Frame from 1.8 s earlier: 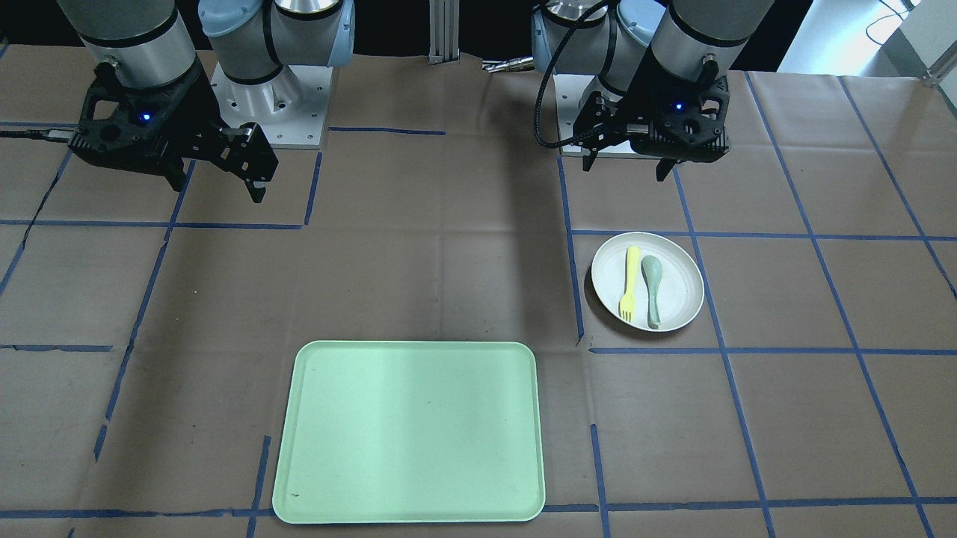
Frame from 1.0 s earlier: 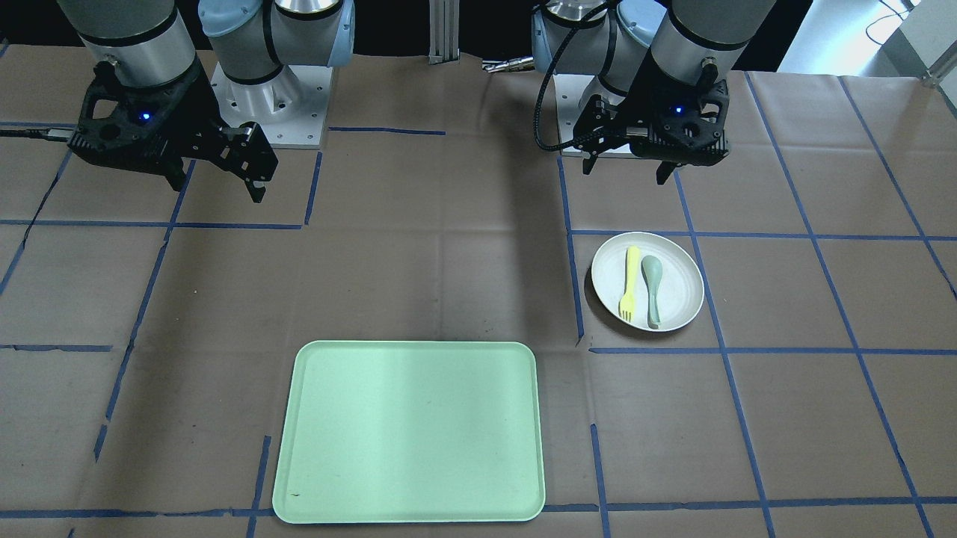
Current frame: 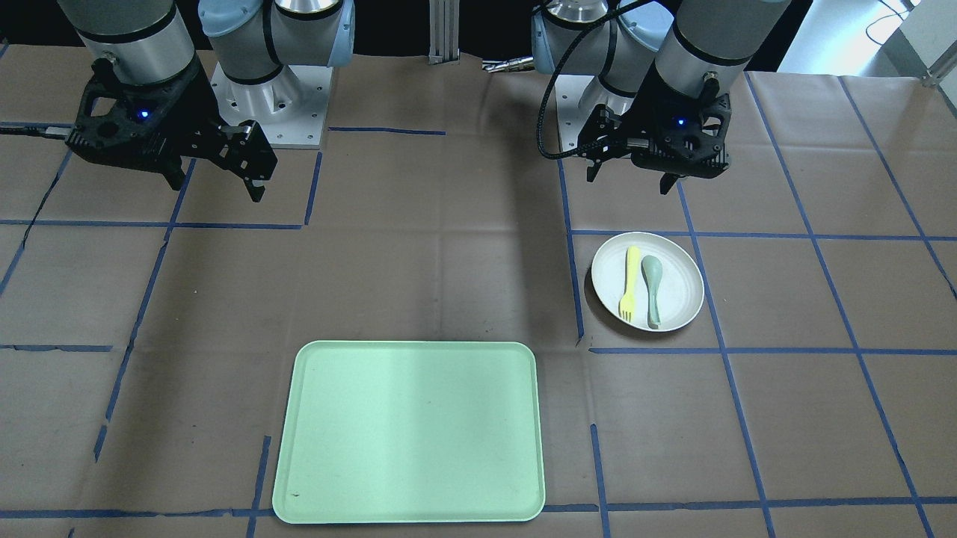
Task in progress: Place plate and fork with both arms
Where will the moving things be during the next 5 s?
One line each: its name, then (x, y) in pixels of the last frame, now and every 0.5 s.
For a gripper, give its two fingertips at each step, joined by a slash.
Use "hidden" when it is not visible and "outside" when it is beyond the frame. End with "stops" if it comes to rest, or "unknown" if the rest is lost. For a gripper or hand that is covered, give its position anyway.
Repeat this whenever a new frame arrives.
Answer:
robot's left gripper: (658, 190)/(592, 179) (676, 193)/(610, 184) (719, 192)/(652, 184) (761, 193)/(700, 183) (774, 222)/(720, 214) (745, 255)/(699, 244) (726, 274)/(686, 262) (713, 280)/(681, 271) (708, 281)/(680, 276) (706, 282)/(681, 277) (699, 281)/(687, 279)

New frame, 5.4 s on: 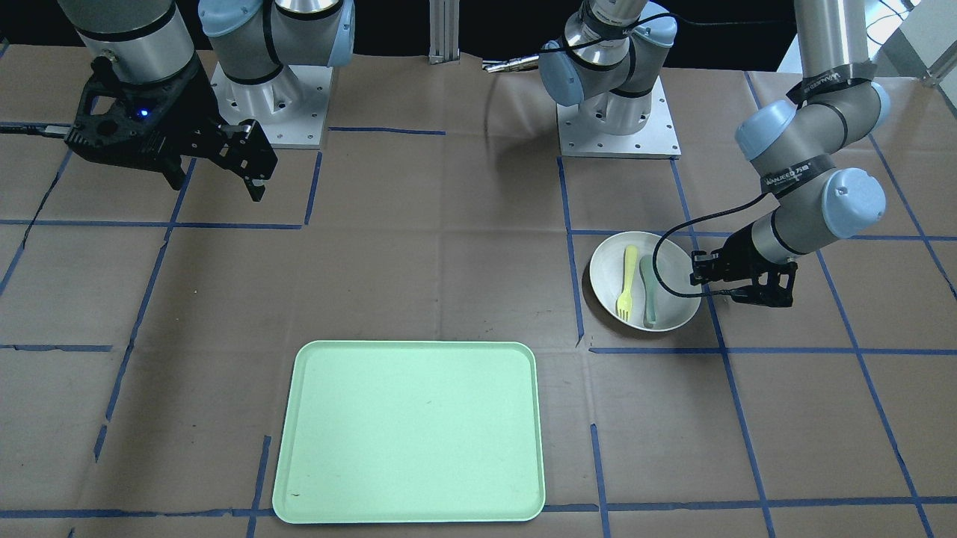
white round plate: (644, 281) (641, 278) (634, 277) (594, 307) (551, 338) (490, 379) (429, 420) (425, 425) (423, 428) stops
yellow plastic fork: (627, 282) (622, 280) (614, 280) (574, 311) (530, 343) (471, 383) (411, 424) (407, 429) stops
grey-green spoon: (649, 288) (646, 285) (640, 285) (600, 315) (557, 347) (498, 387) (439, 427) (436, 432) stops
robot's left gripper: (694, 280)/(692, 280) (697, 280)/(695, 280) (689, 271)/(687, 271) (655, 283)/(653, 282) (613, 337)/(611, 337) (540, 381)/(538, 381) (497, 409)/(495, 409) (487, 422)/(485, 422) (495, 417)/(485, 417) (539, 387)/(486, 386) (609, 295)/(544, 294)

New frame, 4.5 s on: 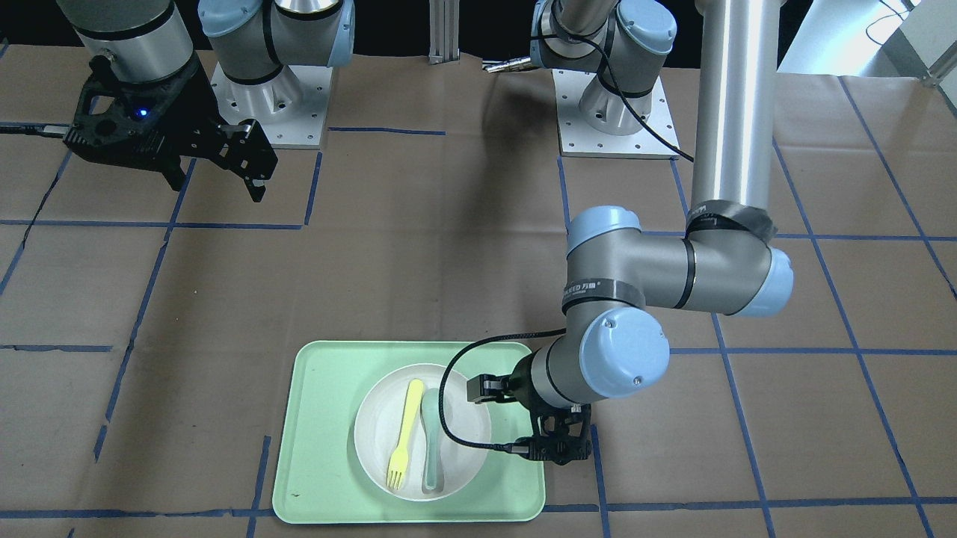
robot's left gripper: (544, 383)/(489, 382) (613, 289)/(547, 288) (648, 203)/(578, 195) (650, 178)/(583, 171) (661, 178)/(595, 172) (662, 178)/(596, 172) (661, 180)/(595, 175) (655, 185)/(589, 178) stops
robot's right gripper: (258, 196)/(185, 186) (257, 198)/(184, 187) (286, 235)/(210, 226) (372, 314)/(296, 308) (414, 374)/(346, 371) (411, 406)/(366, 403) (417, 419)/(384, 418) (423, 426)/(397, 425) stops

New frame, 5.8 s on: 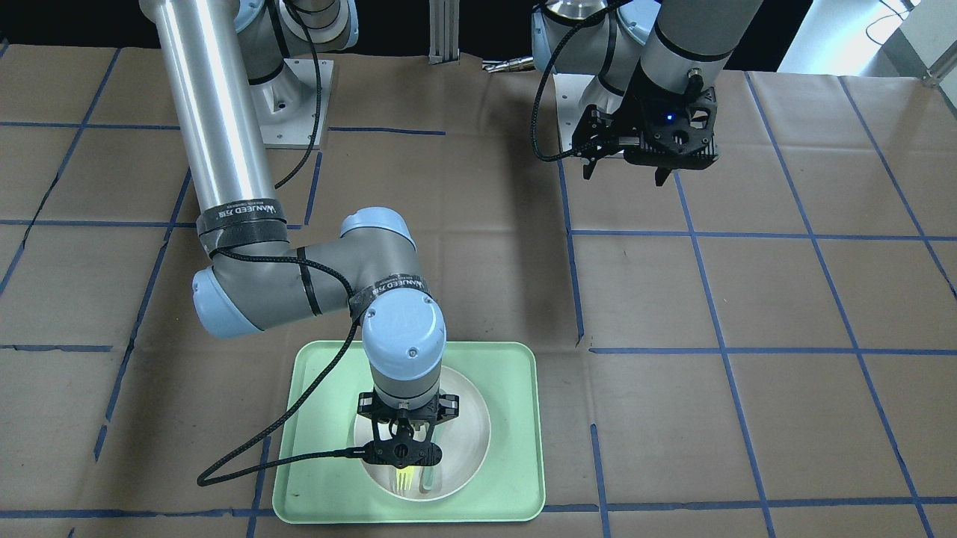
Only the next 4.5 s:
yellow plastic fork: (407, 435) (392, 416) (358, 422) (322, 430) stops
robot's right gripper: (416, 423)/(404, 423) (402, 404)/(390, 404) (341, 394)/(329, 394) (333, 418)/(322, 418) (333, 423)/(321, 423) (346, 410)/(288, 408) (324, 317)/(253, 319) (262, 220)/(185, 224) (268, 192)/(194, 193) (270, 192)/(197, 191)

